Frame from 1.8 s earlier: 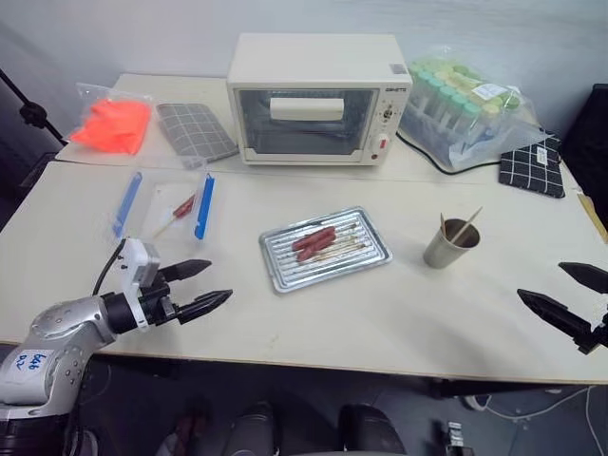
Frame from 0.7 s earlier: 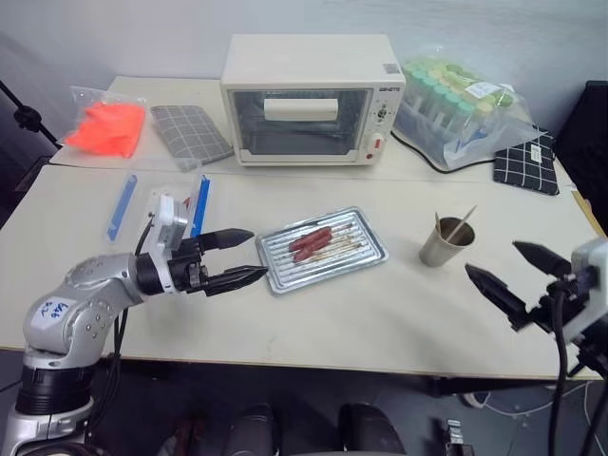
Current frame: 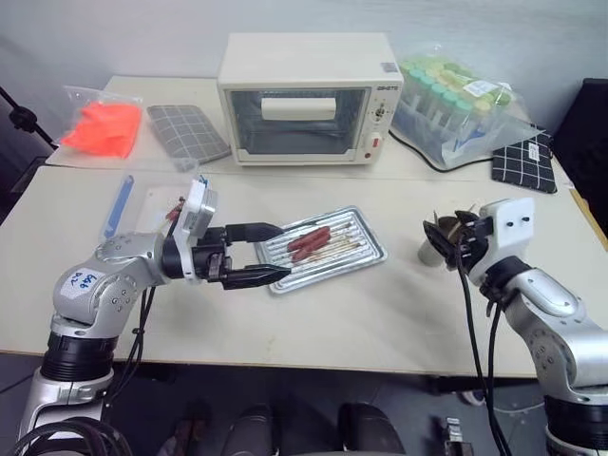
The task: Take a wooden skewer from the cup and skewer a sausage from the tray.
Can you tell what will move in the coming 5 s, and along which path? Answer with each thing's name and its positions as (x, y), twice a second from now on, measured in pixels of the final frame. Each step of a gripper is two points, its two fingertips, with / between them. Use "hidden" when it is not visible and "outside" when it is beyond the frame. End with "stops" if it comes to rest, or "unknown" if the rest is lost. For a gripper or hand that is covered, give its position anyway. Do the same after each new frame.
wooden skewer: (437, 234) (438, 231) (438, 229) (438, 228) (461, 168) (417, 128) (402, 124) (416, 113) (420, 109) (383, 118) (296, 173)
left gripper: (284, 231)/(292, 271) (282, 227)/(291, 267) (283, 224)/(293, 263) (286, 222)/(297, 259) (306, 211)/(318, 250) (346, 143)/(368, 179) (367, 132)/(387, 160) (375, 129)/(391, 146) (382, 130)/(388, 137) (351, 136)/(355, 142) (272, 180)/(275, 186)
right gripper: (424, 221)/(455, 211) (430, 216)/(444, 210) (432, 214)/(439, 211) (432, 213)/(439, 209) (464, 136)/(471, 133) (413, 107)/(419, 104) (409, 97)/(415, 93) (423, 88)/(429, 84) (427, 84)/(433, 80) (423, 98)/(429, 92) (388, 176)/(402, 152)

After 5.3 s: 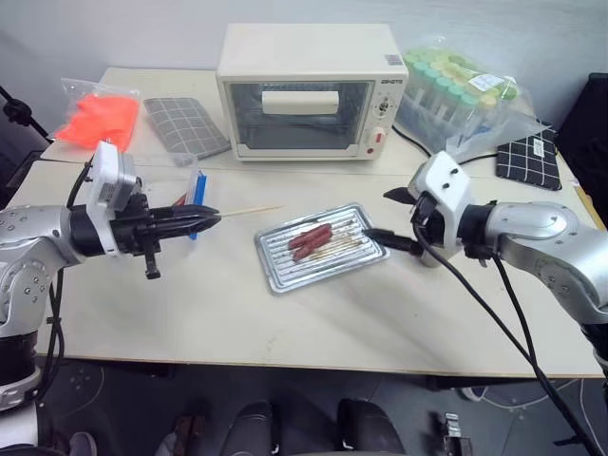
wooden skewer: (237, 213) (210, 230) (212, 227) (213, 224) (221, 219) (228, 218) (252, 226) (282, 238) (283, 240) stops
red sausage: (313, 246) (311, 247) (304, 248) (305, 249) (306, 251) (308, 250) (324, 250) (344, 251) (349, 247) (354, 253) (353, 258)
left gripper: (219, 211)/(221, 218) (195, 229)/(197, 236) (196, 227)/(197, 233) (198, 224)/(199, 231) (204, 219)/(206, 225) (212, 217)/(214, 223) (233, 222)/(234, 229) (258, 232)/(258, 238) stops
right gripper: (362, 232)/(383, 195) (308, 257)/(314, 229) (300, 267)/(307, 236) (294, 269)/(303, 239) (298, 260)/(301, 245) (300, 257)/(301, 246) (315, 258)/(316, 246) (334, 258)/(335, 245) (340, 254)/(341, 240) (344, 260)/(346, 247) (342, 265)/(344, 251)

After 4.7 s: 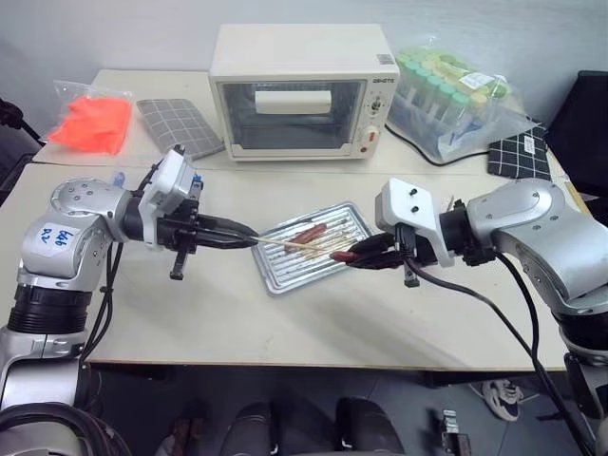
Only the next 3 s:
wooden skewer: (282, 243) (284, 245) (286, 247) (290, 248) (296, 247) (237, 216) (160, 194)
red sausage: (356, 257) (350, 258) (344, 259) (339, 259) (338, 255) (274, 207) (184, 174)
left gripper: (258, 235)/(257, 242) (261, 236)/(260, 243) (264, 237)/(262, 244) (268, 238)/(266, 245) (275, 238)/(273, 246) (217, 218)/(218, 224) (145, 207)/(149, 211)
right gripper: (346, 264)/(348, 251) (340, 265)/(342, 251) (334, 265)/(335, 252) (328, 265)/(330, 252) (325, 268)/(326, 241) (344, 224)/(358, 181) (352, 183)/(375, 139)

